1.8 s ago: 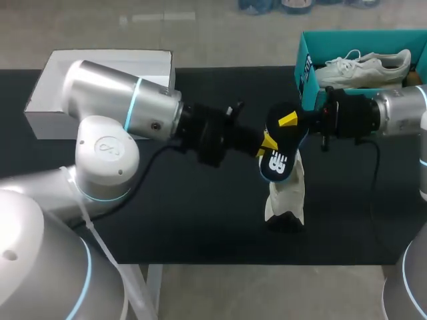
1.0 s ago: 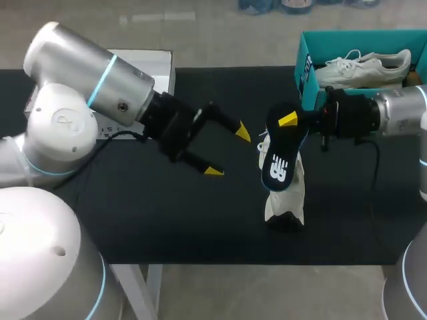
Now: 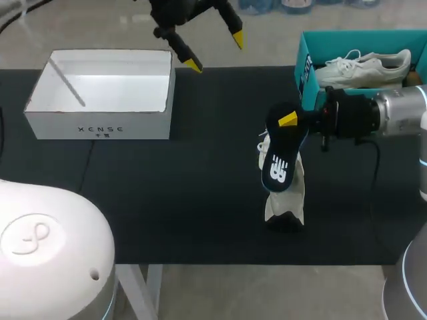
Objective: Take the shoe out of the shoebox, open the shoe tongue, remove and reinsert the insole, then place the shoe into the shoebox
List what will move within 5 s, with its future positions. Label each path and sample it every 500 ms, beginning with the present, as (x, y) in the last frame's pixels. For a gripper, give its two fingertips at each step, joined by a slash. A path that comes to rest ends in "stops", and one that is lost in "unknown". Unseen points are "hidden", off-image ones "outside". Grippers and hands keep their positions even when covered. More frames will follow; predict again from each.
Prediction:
robot's left gripper: (240, 50)/(202, 70) (284, 54)/(242, 65) (286, 60)/(243, 59) (288, 60)/(245, 56) (288, 60)/(245, 57) (290, 45)/(245, 48) (259, 87)/(217, 97) (252, 91)/(217, 114) (242, 84)/(223, 118) (247, 88)/(239, 124) (265, 95)/(262, 126)
robot's right gripper: (279, 125)/(279, 127) (279, 125)/(279, 127) (280, 125)/(280, 126) (290, 123)/(290, 125) (273, 123)/(273, 125) stops

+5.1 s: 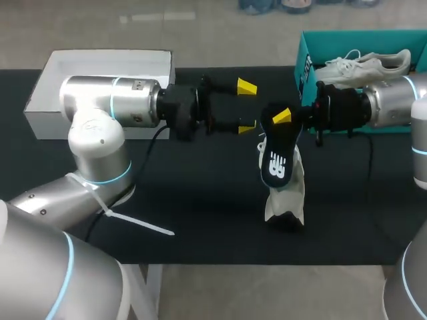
robot's left gripper: (258, 94)/(257, 124) (245, 113)/(244, 142) (268, 121)/(267, 142) (274, 125)/(272, 138) (273, 132)/(271, 141) (275, 135)/(275, 136) (273, 135)/(273, 136) (266, 136)/(266, 138) stops
robot's right gripper: (273, 123)/(274, 125) (273, 123)/(274, 125) (273, 123)/(274, 125) (273, 123)/(274, 125) (273, 123)/(274, 125) (274, 123)/(274, 125) (282, 116)/(284, 132) (331, 130)/(345, 155) (339, 132)/(362, 148) (358, 152)/(374, 151) (357, 155)/(372, 150)

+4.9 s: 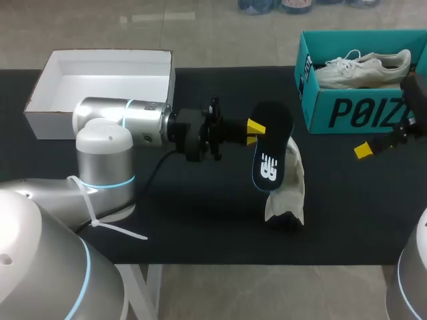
black insole with white logo: (272, 145) (273, 145) (273, 145) (273, 159) (272, 173) (268, 189) (266, 195) (275, 191) (279, 189) (284, 186) (289, 183)
robot's left gripper: (265, 134)/(265, 135) (265, 134)/(265, 136) (265, 134)/(265, 135) (265, 134)/(265, 135) (268, 157)/(268, 159) (263, 179)/(262, 181) (262, 186)/(262, 188) (272, 184)/(272, 186) (282, 184)/(281, 186) (279, 181)/(278, 182) (284, 178)/(283, 179)

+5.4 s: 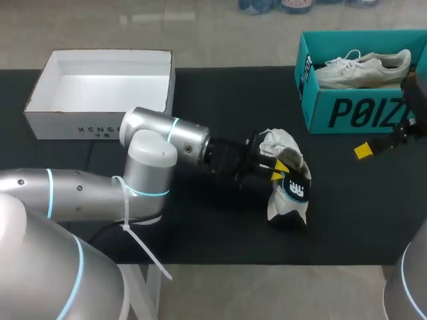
black insole with white logo: (294, 181) (288, 186) (287, 187) (287, 187) (288, 187) (288, 186) (290, 181) (289, 179) (288, 177) (288, 177) (287, 174)
robot's left gripper: (288, 174)/(288, 176) (281, 178)/(280, 181) (289, 165)/(278, 192) (287, 173)/(280, 190) (280, 182)/(279, 183) (287, 174)/(281, 187) (285, 181)/(284, 183) (279, 180)/(278, 181) (285, 178)/(282, 183) (286, 175)/(279, 188) (287, 180)/(286, 182)

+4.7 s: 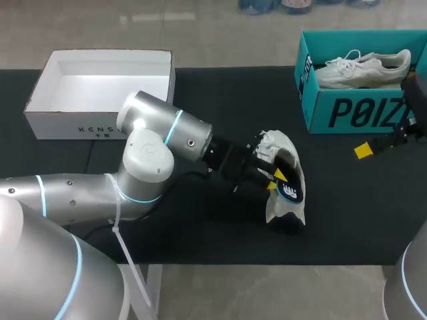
robot's left gripper: (286, 182)/(283, 188) (285, 177)/(284, 179) (287, 180)/(285, 183) (294, 160)/(281, 185) (293, 177)/(287, 188) (290, 186)/(290, 187) (286, 178)/(285, 179) (298, 178)/(290, 189) (287, 173)/(280, 183) (290, 183)/(283, 195) (288, 184)/(283, 193)

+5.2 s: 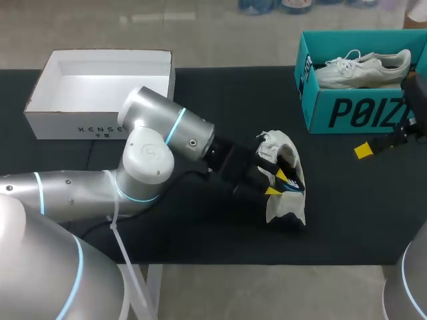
robot's left gripper: (287, 184)/(282, 193) (285, 180)/(281, 188) (288, 185)/(287, 186) (288, 181)/(285, 185) (289, 184)/(288, 185) (287, 182)/(287, 183) (286, 182)/(277, 193) (279, 157)/(254, 182) (278, 166)/(268, 172) (291, 161)/(257, 175) (290, 171)/(255, 183)

